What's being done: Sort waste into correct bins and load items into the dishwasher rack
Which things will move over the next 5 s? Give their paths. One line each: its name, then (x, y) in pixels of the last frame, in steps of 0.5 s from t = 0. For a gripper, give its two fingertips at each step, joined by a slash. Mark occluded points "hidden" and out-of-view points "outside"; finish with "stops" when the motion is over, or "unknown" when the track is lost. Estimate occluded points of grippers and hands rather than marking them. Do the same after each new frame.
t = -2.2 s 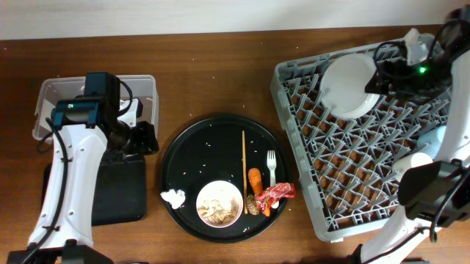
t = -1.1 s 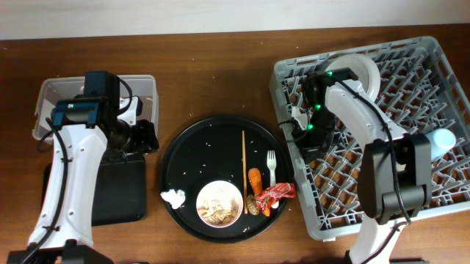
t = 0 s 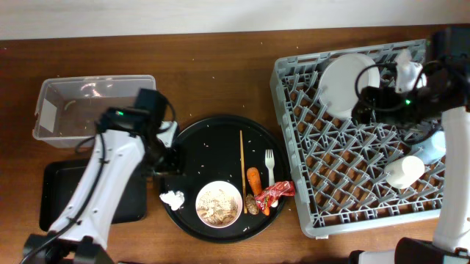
crumpled white napkin: (172, 199) (172, 199) (175, 201) hidden hidden hidden (107, 112) (102, 110) (105, 107) (108, 107) (107, 111)
robot's left gripper: (159, 174)/(185, 173) (164, 194)/(188, 194) (177, 197)/(177, 197) (147, 104)/(147, 104) (109, 99)/(137, 91) (122, 86)/(149, 83) (108, 103)/(143, 95) (107, 98)/(139, 91) (120, 94)/(148, 91) (112, 92)/(139, 85) (108, 103)/(133, 85)

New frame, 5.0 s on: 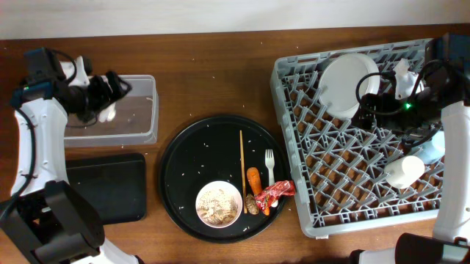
crumpled white napkin: (107, 111) (132, 101) (144, 122) (142, 125) (134, 126) (126, 127) (128, 116) (168, 111) (201, 119) (228, 130) (238, 133)
clear plastic bin: (97, 110) (97, 110) (97, 110) (99, 110) (106, 111) (112, 111) stops
robot's left gripper: (108, 103)/(133, 85) (131, 94)/(154, 82) (149, 117)/(181, 112) (158, 118)/(189, 113) (172, 113)/(193, 103) (139, 117)/(169, 109) (137, 115)/(171, 109) (169, 102)/(190, 101) (216, 112)/(221, 117) (232, 121)/(239, 129) (216, 115)/(237, 125)
robot's right gripper: (352, 123)/(391, 131) (352, 123)/(391, 131) (352, 123)/(391, 131) (352, 123)/(391, 131) (352, 123)/(391, 131) (352, 123)/(391, 131) (352, 123)/(391, 132) (327, 125)/(356, 123) (251, 145)/(263, 120) (240, 131)/(240, 131) (251, 136)/(251, 136)

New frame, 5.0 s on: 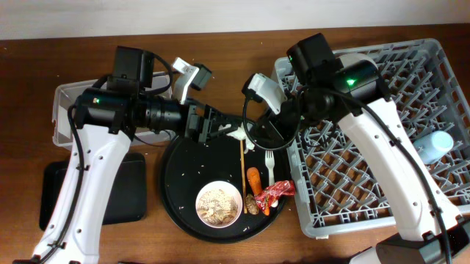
crumpled white napkin: (238, 133) (239, 132) (238, 131) (238, 128) (211, 105) (158, 96) hidden hidden (142, 122) (142, 122) hidden
red wrapper: (274, 194) (274, 194) (274, 194) (274, 194) (274, 194) (274, 194) (274, 194) (274, 194) (274, 194) (269, 196) (207, 118)
robot's left gripper: (216, 115)/(237, 125) (200, 120)/(222, 127) (218, 135)/(240, 146) (232, 133)/(235, 135) (217, 126)/(217, 126) (137, 89)/(139, 89) (123, 105)/(148, 103) (193, 122)/(218, 130) (251, 173)/(271, 189) (262, 194)/(262, 194) (178, 107)/(178, 107)
robot's right gripper: (251, 136)/(251, 136) (252, 133)/(252, 132) (251, 132)/(251, 132) (251, 133)/(251, 133) (261, 136)/(282, 114) (303, 127)/(330, 115) (305, 128)/(332, 115) (332, 124)/(371, 121) (383, 118)/(423, 135) stops

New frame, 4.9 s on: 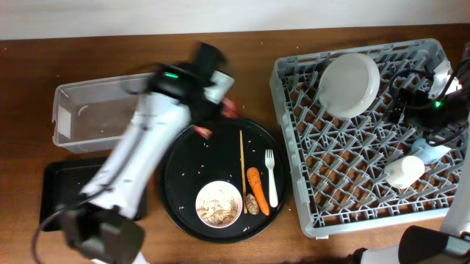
red wrapper: (217, 118) (169, 116) hidden hidden (157, 116) stops
pale pink bowl: (219, 204) (219, 204) (219, 204) (219, 204) (219, 204) (219, 204) (219, 204) (216, 202) (208, 194) (192, 184) (164, 172)
rice and food scraps: (218, 208) (218, 208) (218, 208) (218, 208) (218, 208) (218, 208) (217, 208) (215, 206) (208, 197) (191, 188) (162, 176)
orange carrot: (258, 191) (258, 191) (258, 191) (258, 191) (258, 191) (258, 191) (258, 191) (257, 192) (252, 197) (247, 201) (241, 204)
white plastic fork: (272, 178) (272, 178) (272, 178) (272, 178) (272, 178) (272, 178) (272, 178) (271, 180) (268, 188) (265, 196) (260, 202)
brown food lump: (252, 205) (252, 205) (252, 205) (252, 205) (252, 205) (252, 205) (252, 205) (250, 205) (242, 209) (234, 211) (227, 211)
robot's left gripper: (209, 119)/(209, 119) (128, 101)/(145, 99) (136, 101)/(160, 100) (187, 149)/(211, 154) (231, 180)/(255, 183) (228, 194)/(247, 192) (234, 193)/(247, 192) (236, 195)/(240, 195) (236, 197)/(236, 197) (209, 177)/(209, 177) (172, 169)/(172, 169)

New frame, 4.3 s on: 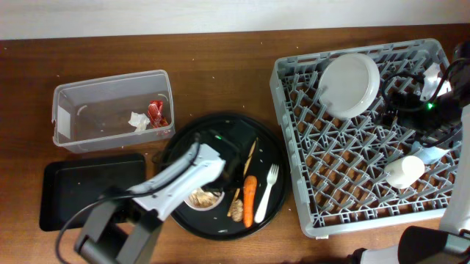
pale pink bowl: (203, 188) (175, 177) (147, 165) (118, 153) (118, 157) (118, 156) (118, 156) (115, 157) (116, 158) (131, 158) (152, 157)
rice and food scraps: (203, 192) (174, 181) (144, 169) (114, 158) (113, 171) (114, 183) (116, 189) stops
orange carrot: (249, 200) (243, 203) (238, 206) (232, 208) stops
white plastic fork: (267, 194) (262, 199) (257, 205) (252, 211) stops
brown food lump: (237, 210) (230, 211) (223, 211) (216, 212) stops
robot's left gripper: (224, 187)/(224, 187) (187, 174)/(187, 174) (157, 159)/(157, 159) (128, 146)/(128, 146) (123, 154)/(123, 154) (118, 152)/(118, 152) (120, 153)/(120, 153) (113, 155)/(113, 155) (114, 155)/(114, 155) (114, 156)/(114, 156) (160, 160)/(160, 160)

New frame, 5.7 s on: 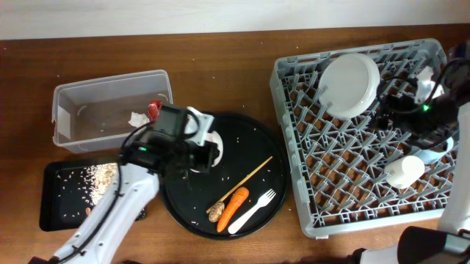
pale pink bowl: (202, 151) (210, 159) (214, 158) (214, 158) (214, 158) (249, 140) (305, 109) (351, 84) hidden (450, 92) (439, 92)
robot's left gripper: (217, 154)/(217, 154) (215, 164)/(236, 172) (139, 160)/(177, 156) (103, 175)/(139, 158) (103, 175)/(139, 158) (103, 175)/(139, 158) (103, 175)/(139, 158) (103, 175)/(139, 158) (104, 176)/(140, 159) (107, 174)/(142, 157) (106, 173)/(142, 156)
robot's right gripper: (367, 126)/(405, 141) (338, 128)/(376, 134) (288, 131)/(325, 124) (244, 147)/(270, 142) (227, 161)/(244, 156) (236, 155)/(237, 155) (279, 120)/(279, 120) (418, 90)/(418, 90) outside (453, 104)/(453, 104) (425, 107)/(427, 107)

